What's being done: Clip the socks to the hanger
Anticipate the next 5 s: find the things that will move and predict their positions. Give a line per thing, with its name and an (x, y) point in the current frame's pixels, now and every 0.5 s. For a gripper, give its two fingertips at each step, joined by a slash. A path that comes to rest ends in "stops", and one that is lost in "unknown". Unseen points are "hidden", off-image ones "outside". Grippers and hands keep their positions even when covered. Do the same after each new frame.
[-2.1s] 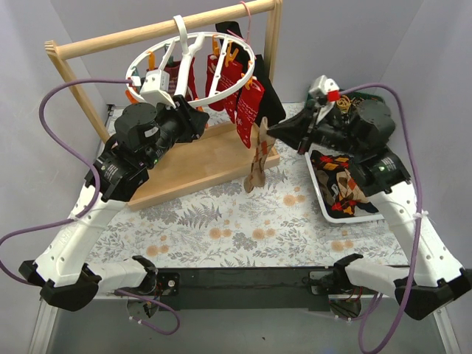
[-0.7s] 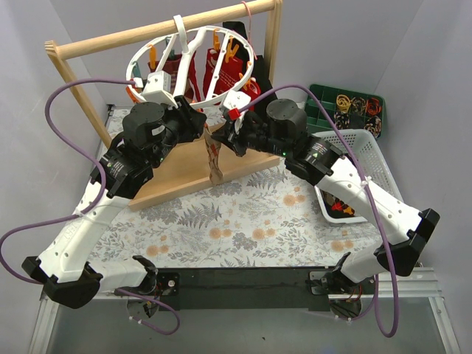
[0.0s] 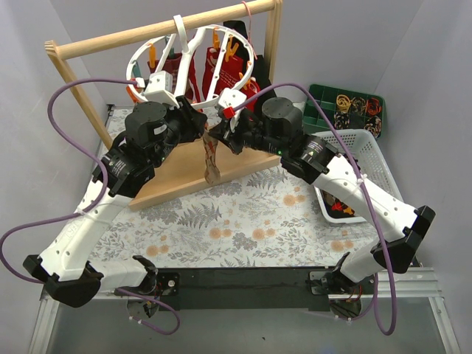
tan argyle sock: (211, 155) (211, 158) (213, 156) (209, 144) (235, 124) (236, 128) (244, 126) (238, 130) (246, 128) (231, 136) (232, 133)
black cloth: (255, 77) (255, 77) (255, 77) (257, 78) (253, 78) (254, 80) (256, 82) (256, 83) (257, 80) (260, 84) (261, 85)
robot's left gripper: (197, 117)/(204, 115) (198, 118)/(206, 116) (192, 120)/(210, 117) (172, 128)/(200, 124) (165, 134)/(192, 128) (173, 120)/(192, 115) (179, 116)/(195, 112) (179, 117)/(196, 113) (173, 120)/(192, 114) (162, 124)/(181, 118) (174, 118)/(188, 113)
robot's right gripper: (208, 132)/(208, 132) (208, 128)/(208, 128) (210, 125)/(210, 125) (220, 116)/(220, 116) (248, 100)/(248, 100) (249, 104)/(249, 104) (253, 104)/(253, 104) (251, 107)/(251, 107) (254, 115)/(265, 105) (229, 131)/(236, 118) (218, 122)/(226, 112)

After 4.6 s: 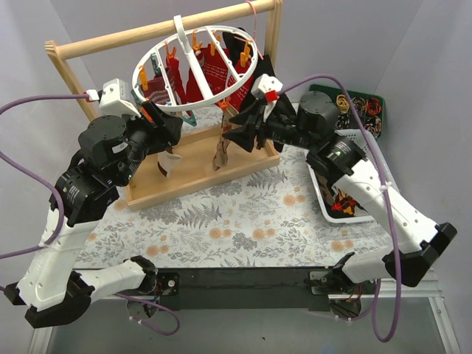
tan argyle sock: (225, 139) (234, 130) (233, 136) stops
robot's left gripper: (162, 124)/(180, 118) (177, 116)/(191, 112) (185, 113)/(188, 113) (185, 110)/(187, 110) (188, 111)/(190, 110) (179, 115)/(195, 111) (185, 113)/(203, 110) (185, 110)/(202, 109) (191, 111)/(200, 110) (194, 115)/(201, 115) (194, 117)/(201, 117)
robot's right gripper: (222, 133)/(228, 120) (219, 119)/(228, 109) (215, 122)/(222, 111) (199, 131)/(205, 117) (194, 125)/(198, 116) (195, 121)/(195, 121) (195, 122)/(195, 122) (195, 121)/(195, 121) (196, 123)/(196, 123) (211, 160)/(220, 144) (284, 159)/(303, 150)

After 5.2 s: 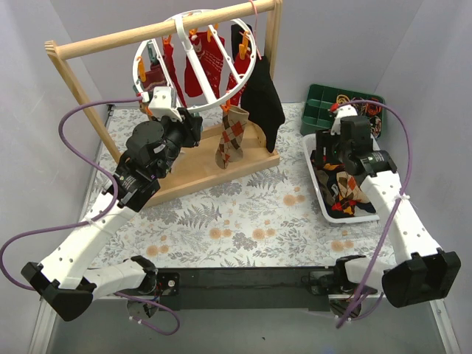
tan argyle sock: (351, 189) (351, 189) (352, 190) (355, 161) (347, 129) (339, 167) (337, 181) (337, 182) (337, 184) (337, 182) (328, 166)
robot's right gripper: (317, 154)/(337, 152) (345, 179)/(357, 183) (350, 182)/(350, 182) (360, 143)/(360, 143) (357, 112)/(357, 112) (342, 185)/(343, 186) (331, 161)/(340, 161) (327, 165)/(336, 165) (328, 177)/(330, 177) (331, 170)/(331, 170) (325, 149)/(325, 149)

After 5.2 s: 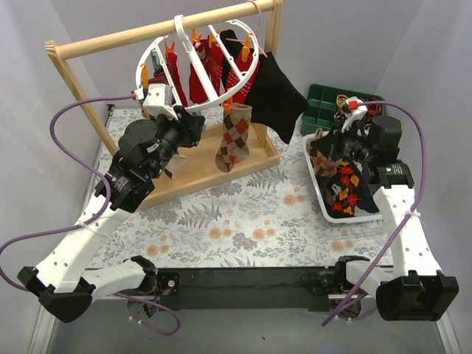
tan argyle sock: (322, 155) (245, 167) (214, 162) (210, 158) (210, 157) (211, 156) (210, 154) (209, 150) (207, 149) stops
robot's left gripper: (196, 116)/(203, 116) (200, 116)/(206, 116) (201, 116)/(207, 116) (200, 116)/(207, 116) (200, 116)/(207, 117) (200, 116)/(206, 116) (198, 116)/(205, 117) (181, 117)/(201, 117) (165, 125)/(192, 125) (138, 144)/(168, 144) (115, 170)/(142, 167)
robot's right gripper: (312, 142)/(312, 142) (233, 161)/(233, 161) (208, 149)/(208, 149) (205, 142)/(205, 142) (204, 139)/(204, 139) (202, 136)/(202, 136) (200, 132)/(200, 132) (204, 131)/(206, 128) (230, 137)/(242, 123) (288, 138)/(317, 126) (334, 158)/(367, 157)

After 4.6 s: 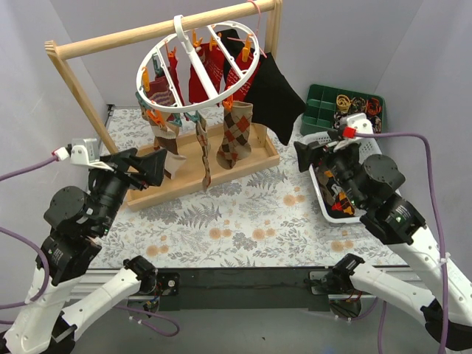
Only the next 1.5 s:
robot's left gripper: (136, 148)/(165, 148) (112, 173)/(139, 170) (114, 184)/(138, 181) (116, 192)/(138, 186)
robot's right gripper: (296, 141)/(326, 130) (337, 159)/(371, 159) (353, 171)/(386, 173) (353, 175)/(386, 178)

